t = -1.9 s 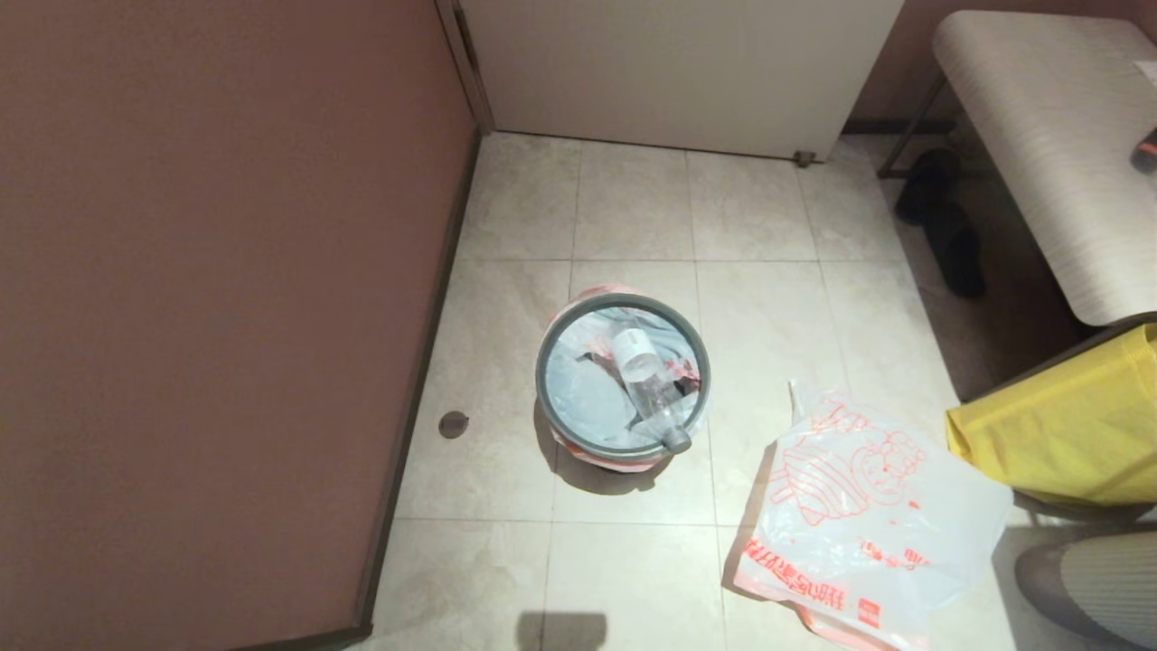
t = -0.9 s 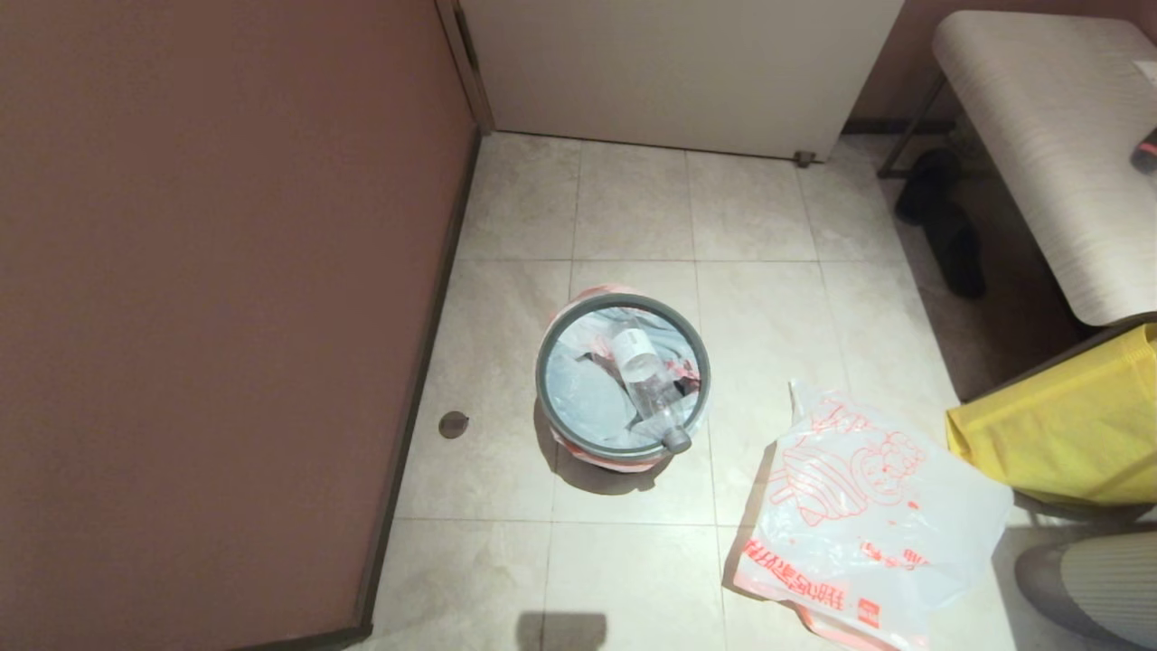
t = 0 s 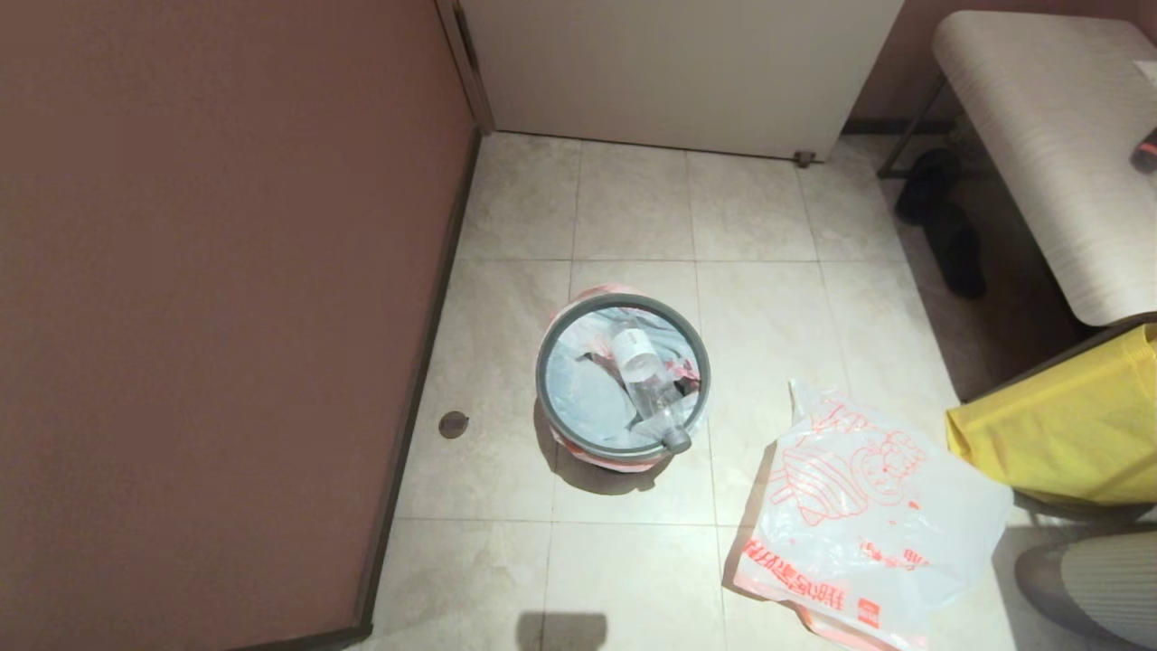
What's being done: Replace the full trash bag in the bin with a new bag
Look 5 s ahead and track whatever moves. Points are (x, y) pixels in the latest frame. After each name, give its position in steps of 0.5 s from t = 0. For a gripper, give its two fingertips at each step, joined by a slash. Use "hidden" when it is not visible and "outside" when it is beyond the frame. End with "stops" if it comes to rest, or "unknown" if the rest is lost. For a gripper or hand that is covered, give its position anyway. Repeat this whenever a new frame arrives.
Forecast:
gray bin ring: (624, 374) (624, 374) (624, 374) (624, 374) (624, 374) (624, 374) (624, 374) (624, 374) (624, 374) (624, 376) (631, 398)
clear plastic bottle: (651, 387) (651, 387) (651, 387) (651, 387) (651, 387) (649, 388) (623, 398) (609, 403) (609, 405) (611, 410) (608, 429)
robot's right gripper: outside outside (1071, 372)/(1073, 371) (835, 363)/(837, 362) (719, 356)/(720, 355) (680, 386)/(682, 385) (649, 394)/(650, 394) (628, 374)/(630, 373) (621, 350)/(623, 349) (628, 371)/(629, 370) (630, 385)/(631, 385)

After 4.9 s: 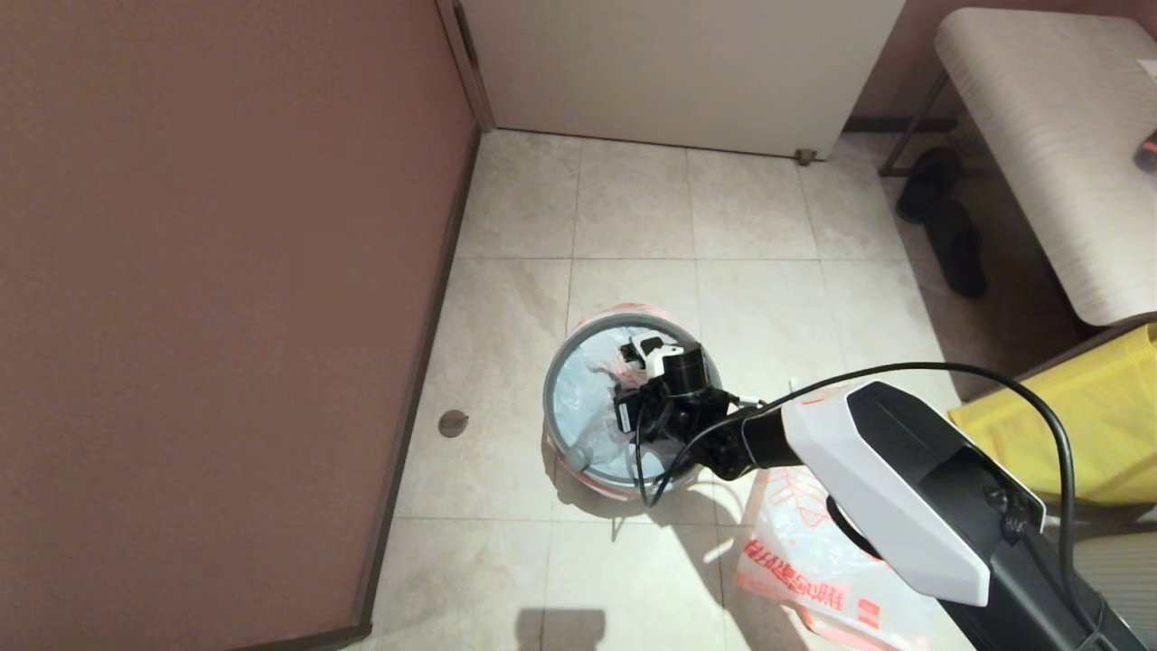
robot's right gripper: (629, 388)/(630, 388) (655, 370)/(656, 370) (724, 379)/(725, 378) (728, 391)/(760, 385) (705, 390)/(740, 384) (716, 392)/(717, 392) (705, 398)/(725, 394) (690, 399)/(740, 389) (711, 393)/(716, 392) (710, 384)/(715, 383) (708, 396)/(721, 393)

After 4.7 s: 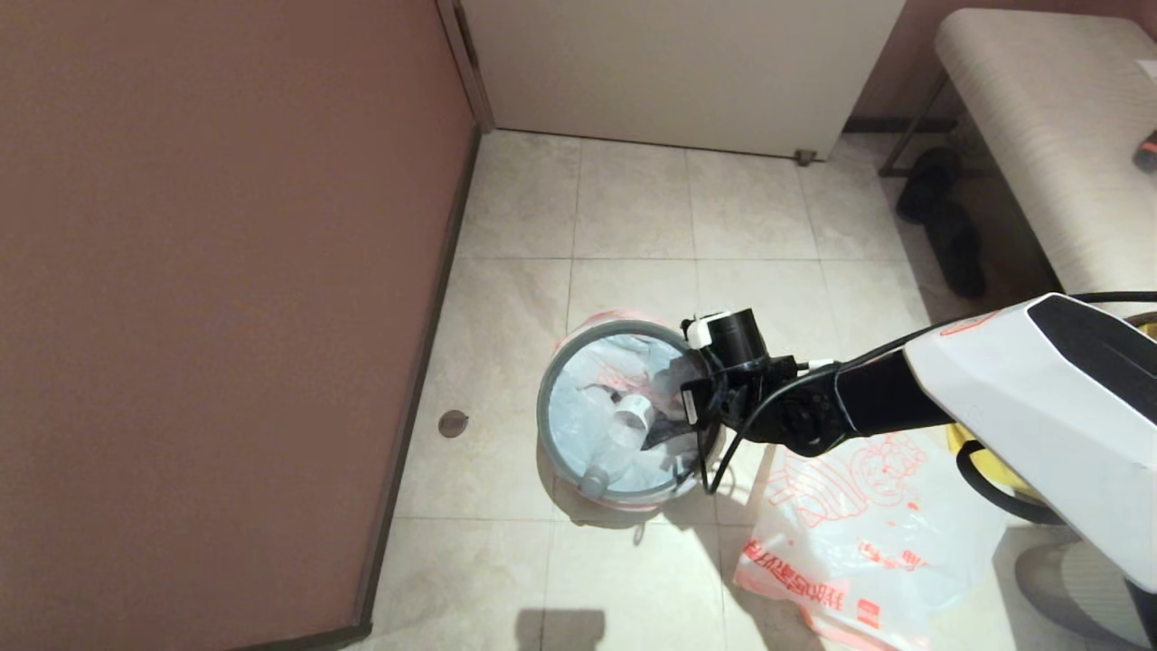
gray bin ring: (625, 409) (630, 410) (634, 411) (634, 412) (627, 411) (633, 408) (639, 449) (667, 440) (777, 390) (833, 349) (827, 318)
robot's right gripper: (711, 385)/(716, 384) (700, 401)/(727, 395) (687, 396)/(741, 385) (712, 391)/(716, 390) (715, 383)/(719, 382) (715, 374)/(719, 373) (720, 404)/(725, 402) (758, 392)/(763, 391) (883, 358)/(889, 358) (943, 344)/(948, 346) (929, 324)/(934, 326)

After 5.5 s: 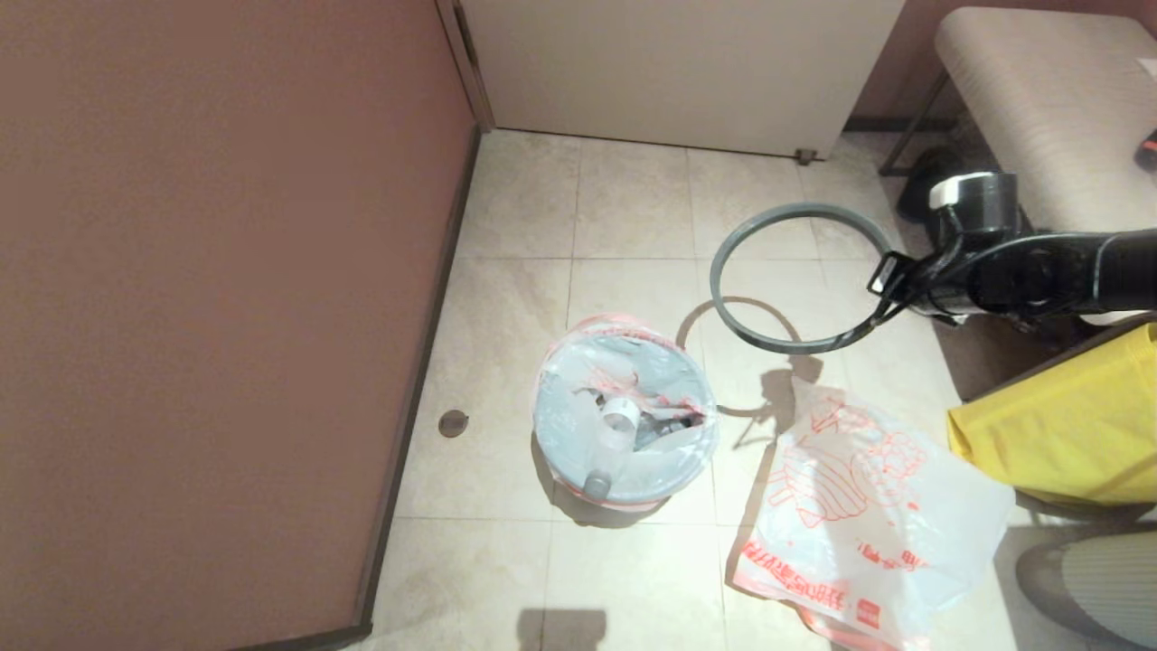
gray bin ring: (806, 278) (775, 355) (730, 413) (723, 440) stops
round trash bin with liner: (625, 414) (625, 414) (615, 418) (588, 429) stops
clear plastic bottle: (609, 447) (609, 447) (599, 450) (568, 461) (568, 461) (568, 461) (568, 461) (568, 461) (568, 461) (568, 461) (577, 461)
robot's right gripper: (888, 291)/(892, 293) (838, 346)/(842, 347) (789, 400)/(792, 400) (774, 412)/(786, 410) (780, 388)/(819, 385) (794, 387)/(820, 385) (746, 394)/(748, 393) (716, 421)/(717, 420) (674, 416)/(676, 416) (665, 409)/(666, 409) (678, 417)/(679, 416)

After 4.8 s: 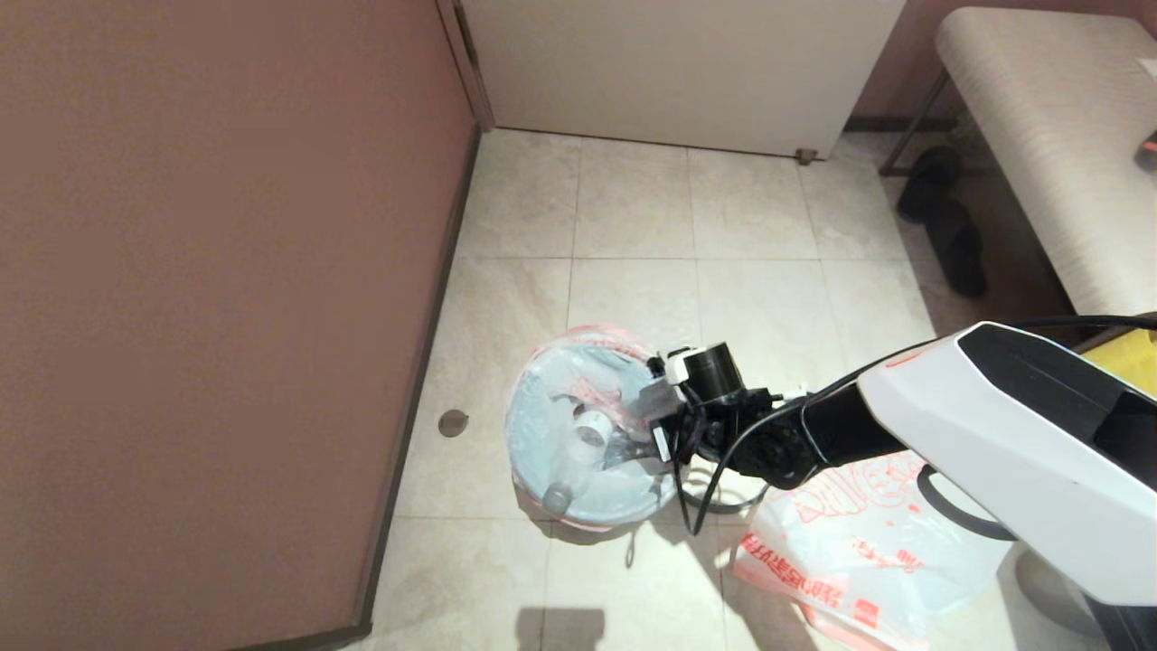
round trash bin with liner: (597, 427) (591, 430) (586, 432) (585, 432) (578, 427) (570, 423) (568, 422) (568, 423) (568, 425) (573, 429) (580, 433)
robot's right gripper: (675, 418)/(677, 417) (673, 382)/(674, 381) (719, 414)/(720, 413) (714, 446)/(716, 446) (679, 467)/(706, 466) (640, 465)/(696, 470) (621, 455)/(689, 461) (600, 452)/(668, 466) (621, 473)/(645, 479) (651, 458)/(660, 458) (683, 430)/(692, 429)

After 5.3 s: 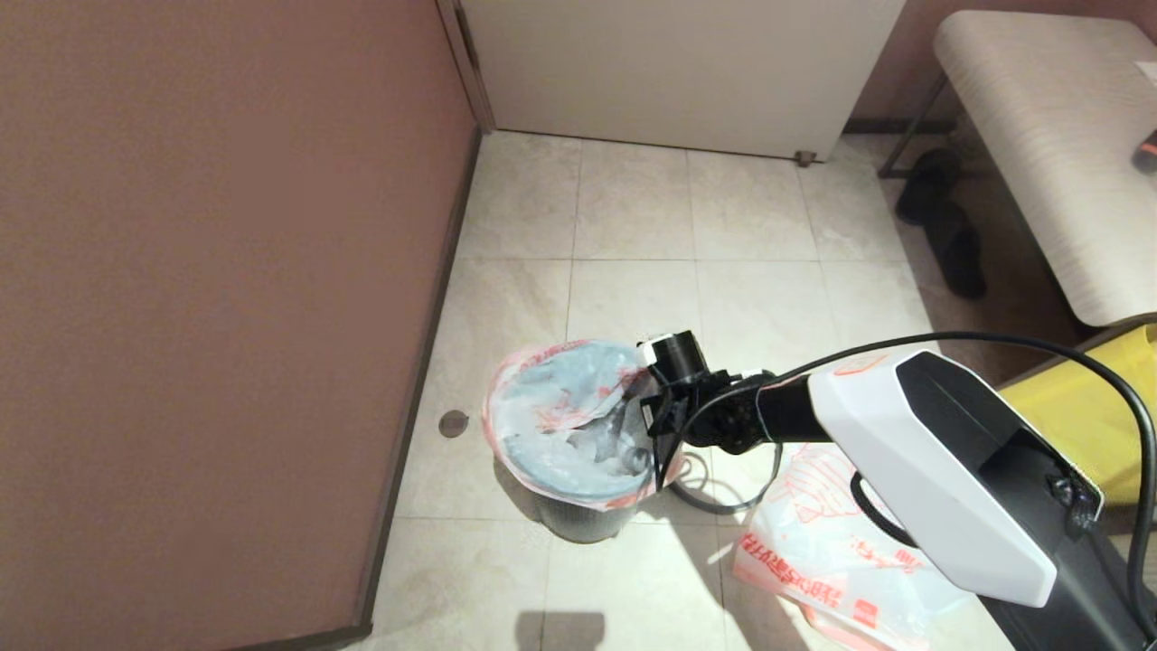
robot's left gripper: outside outside outside outside outside outside outside (115, 591)/(117, 592) (373, 396)/(374, 397) (486, 349)/(488, 349) (494, 395)/(518, 398)
robot's right gripper: (683, 400)/(692, 397) (687, 386)/(696, 383) (676, 394)/(707, 385) (696, 411)/(744, 398) (836, 443)/(838, 442) (1057, 450)/(1060, 450) outside outside outside (1141, 468)/(1145, 468) (1128, 472)/(1131, 472)

